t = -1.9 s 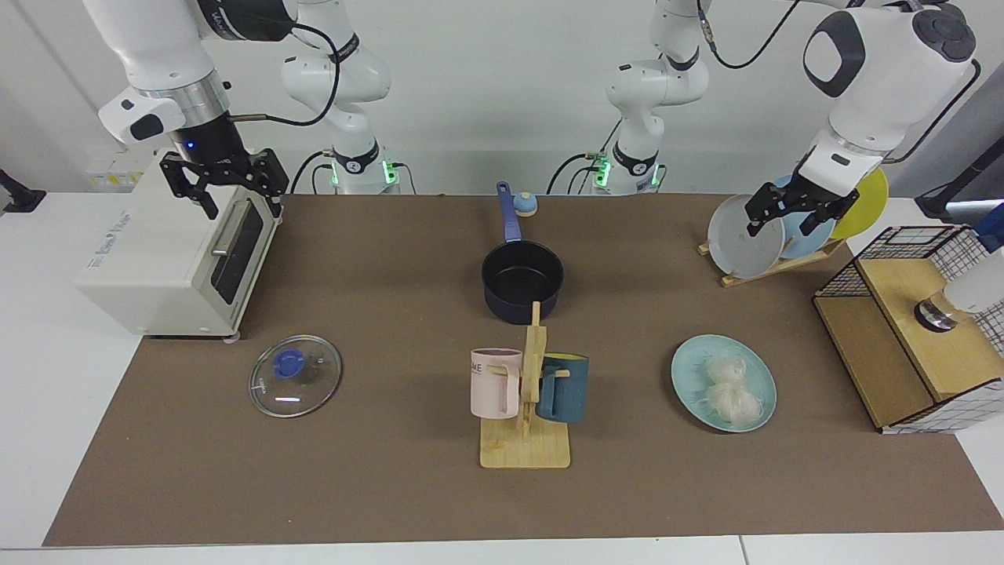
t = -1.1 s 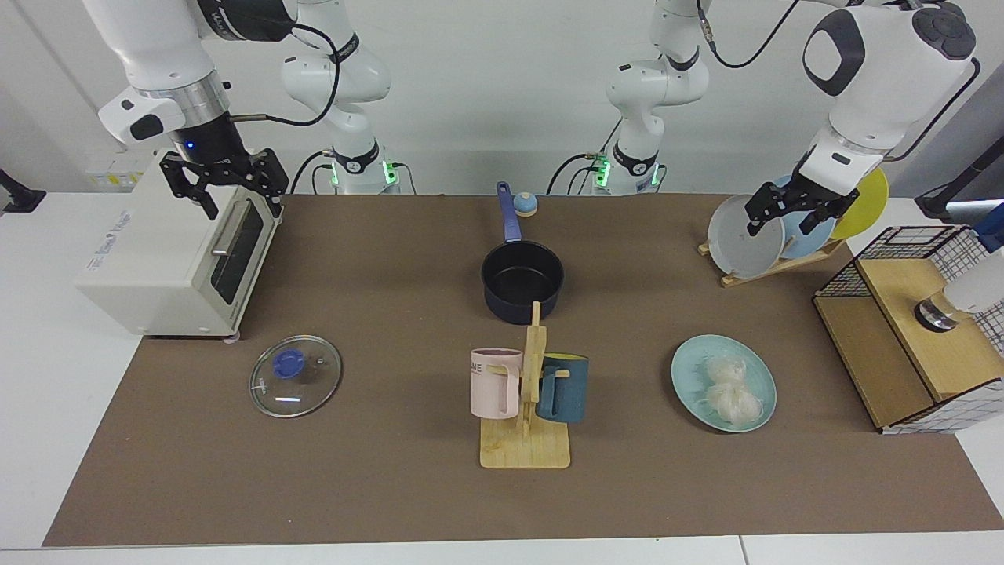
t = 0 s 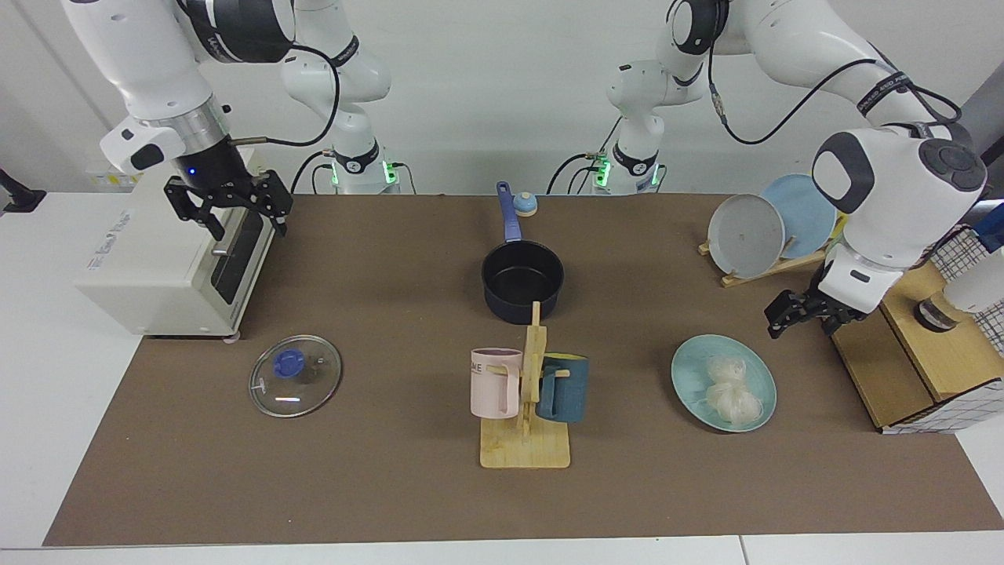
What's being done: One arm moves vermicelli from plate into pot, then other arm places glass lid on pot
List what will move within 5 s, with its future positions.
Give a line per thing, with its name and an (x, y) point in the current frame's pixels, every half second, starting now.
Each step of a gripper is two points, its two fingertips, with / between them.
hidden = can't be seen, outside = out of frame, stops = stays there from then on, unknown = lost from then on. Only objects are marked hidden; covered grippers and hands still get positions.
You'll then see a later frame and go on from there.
white vermicelli bundle: (731, 392) (731, 392) (731, 392) (733, 394) (735, 394) (757, 348) (770, 297) (729, 261) (637, 259) (561, 261) (534, 271)
glass lid with blue knob: (295, 375) (295, 375) (295, 375) (295, 375) (295, 375) (295, 375) (295, 375) (295, 375) (291, 376) (284, 373) (278, 345)
robot's left gripper: (775, 332)/(825, 328) (726, 374)/(771, 373) (715, 378)/(760, 378) (716, 384)/(743, 384) (721, 385)/(739, 385) (742, 356)/(762, 356) (767, 274)/(789, 275) (725, 248)/(746, 249) (624, 250)/(645, 250) (545, 250)/(565, 251) (528, 259)/(546, 260)
robot's right gripper: (224, 236)/(282, 233) (232, 312)/(289, 310) (266, 368)/(317, 364) (268, 376)/(316, 368) (264, 373)/(312, 363) (268, 365)/(315, 355) (267, 366)/(314, 356) (267, 371)/(312, 361) (279, 370)/(306, 365) (271, 367)/(297, 362) (267, 338)/(295, 333)

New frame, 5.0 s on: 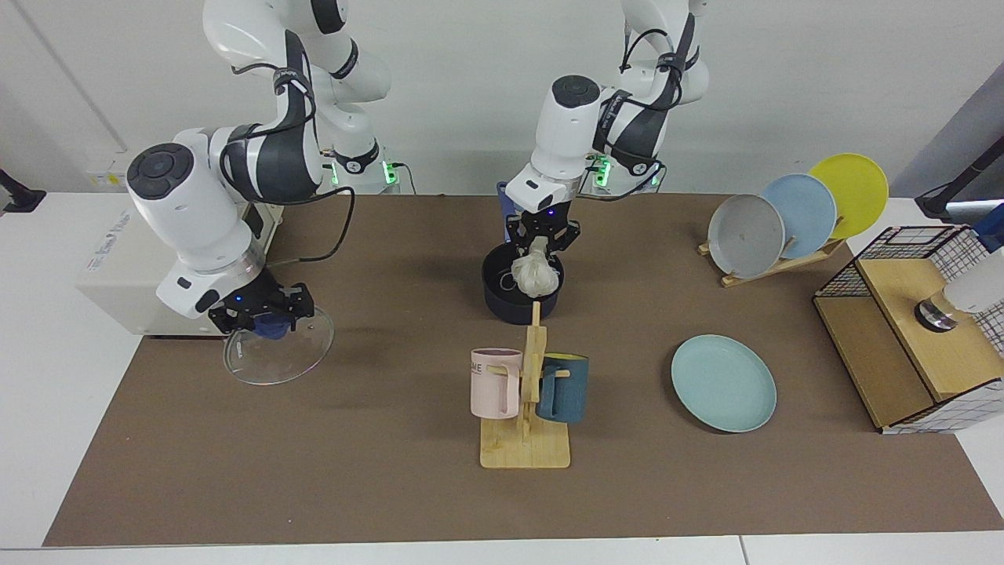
glass lid with blue knob: (278, 344) (302, 318) (329, 311) (355, 303) (394, 288) (474, 267) (507, 270) (523, 273) stops
robot's left gripper: (527, 259)/(545, 261) (517, 269)/(534, 270) (510, 273)/(543, 276) (523, 272)/(566, 273) (624, 277)/(672, 277) (714, 242)/(765, 244) (723, 235)/(772, 236) stops
robot's right gripper: (267, 337)/(296, 331) (291, 311)/(318, 304) (309, 304)/(336, 297) (343, 295)/(369, 290) (382, 279)/(408, 276) (464, 258)/(489, 259) (509, 258)/(532, 261) (516, 263)/(538, 267) stops

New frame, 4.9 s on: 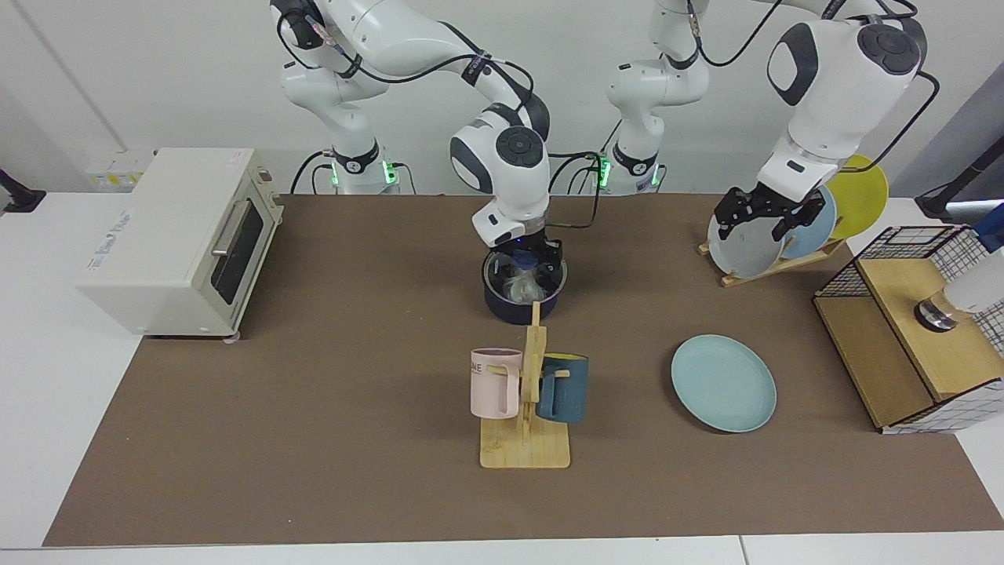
robot's right gripper: (517, 264)/(536, 268) (517, 264)/(535, 268) (515, 262)/(534, 266) (514, 262)/(532, 267) (514, 262)/(533, 267) (512, 261)/(536, 268) (505, 257)/(544, 268) (508, 250)/(550, 260) (487, 244)/(531, 252) (387, 265)/(437, 268) (274, 250)/(328, 252)

